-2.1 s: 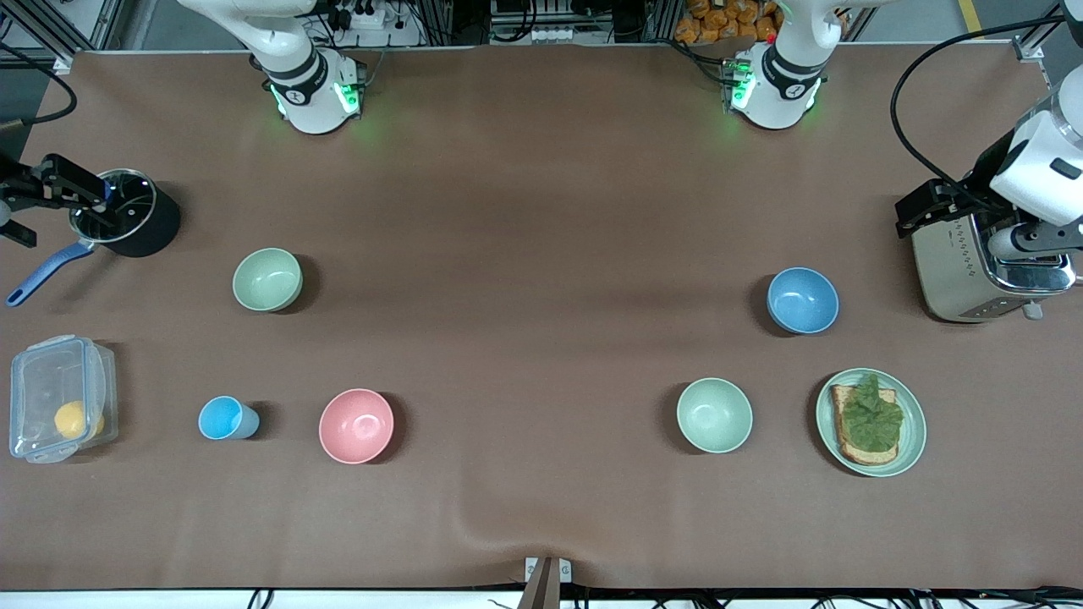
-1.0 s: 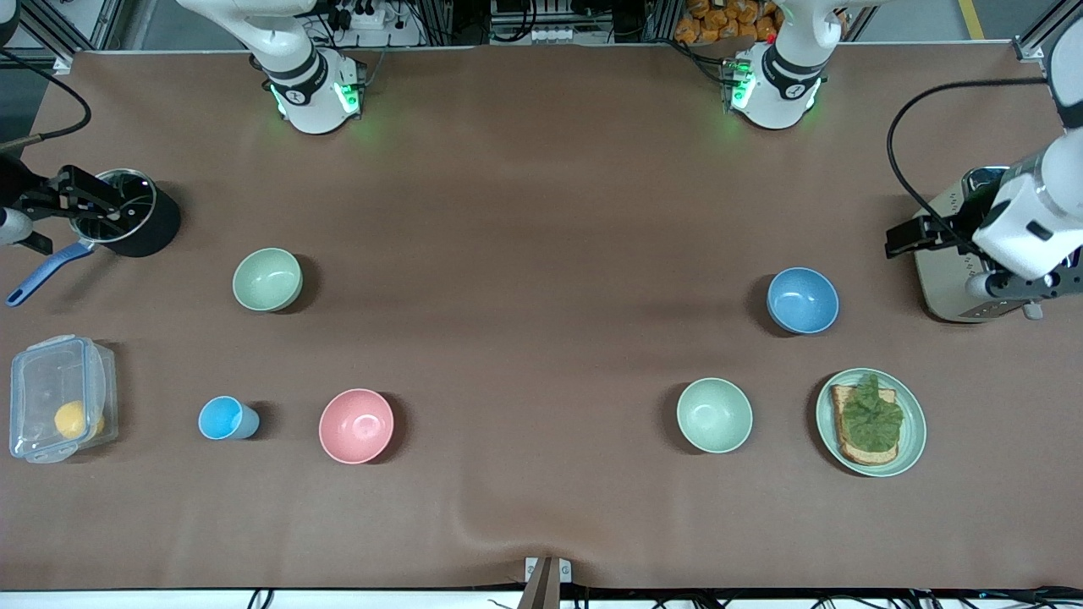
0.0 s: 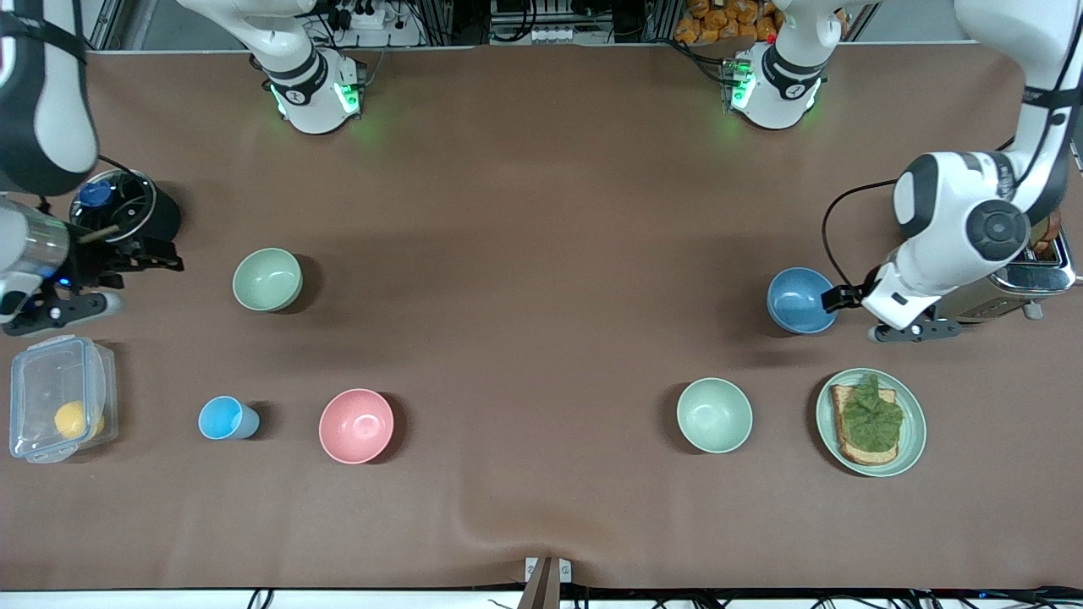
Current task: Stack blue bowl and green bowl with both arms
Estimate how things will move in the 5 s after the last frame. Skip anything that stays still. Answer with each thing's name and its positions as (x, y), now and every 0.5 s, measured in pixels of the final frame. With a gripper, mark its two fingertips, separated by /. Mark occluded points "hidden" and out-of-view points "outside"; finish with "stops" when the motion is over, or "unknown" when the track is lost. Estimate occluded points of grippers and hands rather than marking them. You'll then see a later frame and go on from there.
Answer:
green bowl: (267, 279) (267, 279) (267, 279) (267, 279) (270, 279) (282, 281) (298, 282) (375, 271) (459, 262) (524, 261) (555, 264)
blue bowl: (802, 301) (802, 301) (802, 301) (801, 302) (799, 307) (810, 312) (821, 316) (821, 311) stops
robot's left gripper: (829, 309)/(877, 305) (812, 301)/(857, 297) (810, 302)/(847, 299) (818, 304)/(839, 302) (828, 307)/(830, 307) (843, 311)/(846, 311) (855, 315)/(858, 315) (856, 309)/(858, 309) stops
robot's right gripper: (123, 282)/(179, 266) (177, 299)/(226, 285) (188, 299)/(232, 285) (215, 298)/(238, 291) (230, 296)/(243, 293) (252, 290)/(253, 289) (268, 282)/(270, 282) (348, 262)/(350, 263) (435, 248)/(436, 249) (502, 249)/(503, 250) (534, 251)/(535, 252)

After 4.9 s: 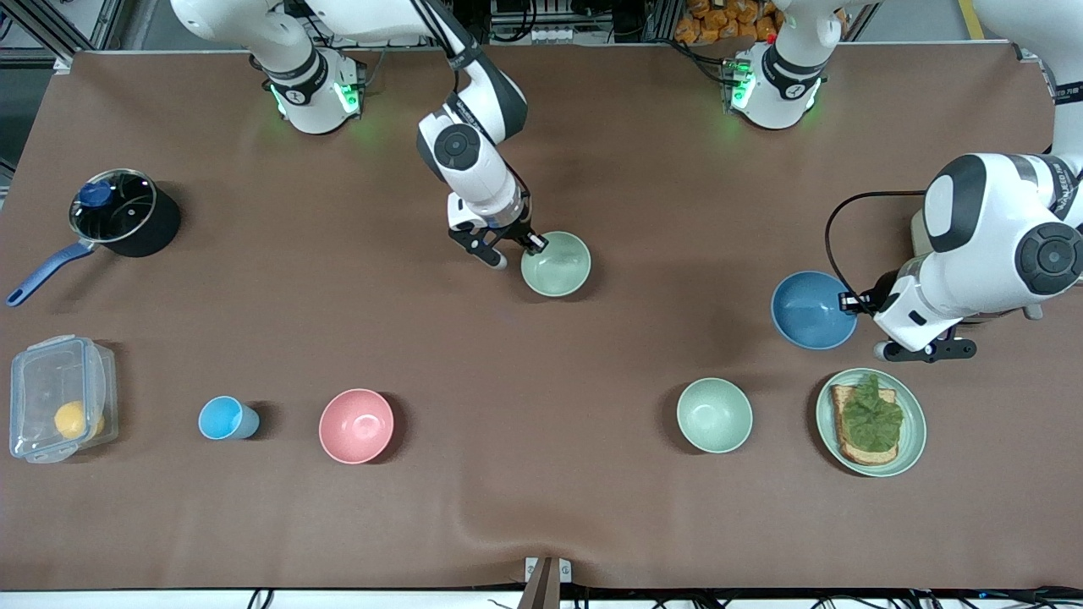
blue bowl: (814, 311) (806, 310) (794, 310) (765, 303) (734, 296) (697, 290) (644, 285) (627, 282) (607, 277) (581, 270) (561, 266)
robot's left gripper: (849, 309)/(851, 309) (842, 309)/(845, 309) (828, 310)/(830, 310) (812, 310)/(815, 310) (771, 296)/(774, 296) (730, 287)/(732, 286) (674, 279)/(676, 278) (665, 278)/(668, 277) (643, 269)/(646, 269) (613, 262)/(615, 261) (594, 257)/(596, 257)
robot's right gripper: (532, 251)/(534, 252) (534, 251)/(535, 252) (534, 250)/(536, 251) (533, 251)/(537, 254) (522, 241)/(546, 261) (496, 242)/(519, 278) (498, 252)/(513, 291) (506, 263)/(515, 303) stops

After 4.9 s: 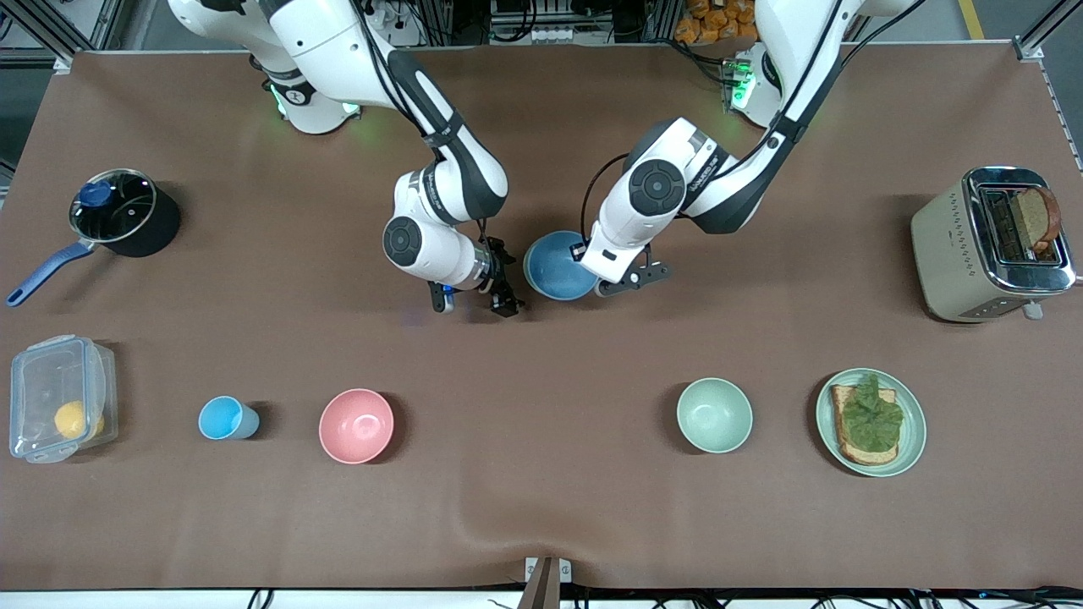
robot's left gripper: (594, 257)/(597, 257) (584, 257)/(587, 256) (582, 256)/(584, 255) (583, 253)/(585, 253) (584, 253)/(586, 252) (575, 259)/(596, 251) (579, 276)/(622, 259) (678, 269)/(729, 248) (789, 261)/(846, 238) (837, 250)/(898, 229) (892, 243)/(960, 235)
robot's right gripper: (513, 264)/(521, 304) (513, 264)/(521, 304) (513, 264)/(521, 303) (513, 263)/(522, 303) (515, 261)/(524, 301) (515, 260)/(525, 300) (502, 260)/(516, 298) (440, 254)/(461, 292) (369, 250)/(399, 286) (314, 248)/(351, 283) (221, 267)/(264, 297)

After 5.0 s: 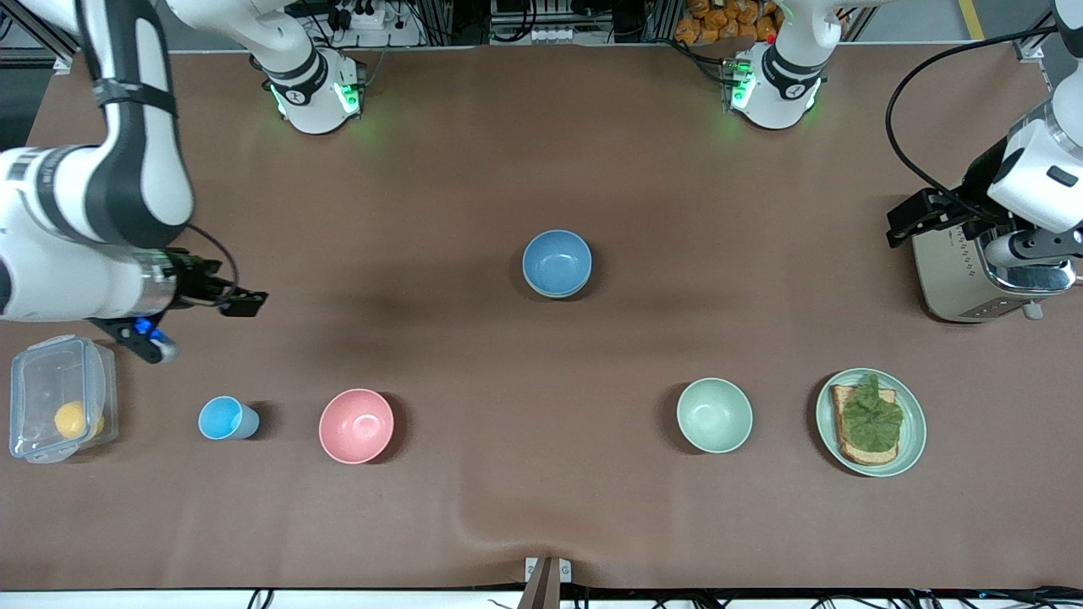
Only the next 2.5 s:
robot's left gripper: (892, 242)/(960, 235) (876, 239)/(946, 233) (877, 237)/(946, 232) (881, 229)/(950, 223) (896, 213)/(967, 205) (901, 207)/(972, 199)
robot's right gripper: (218, 268)/(261, 297) (154, 268)/(204, 294) (104, 236)/(162, 249) (87, 246)/(147, 254) stops

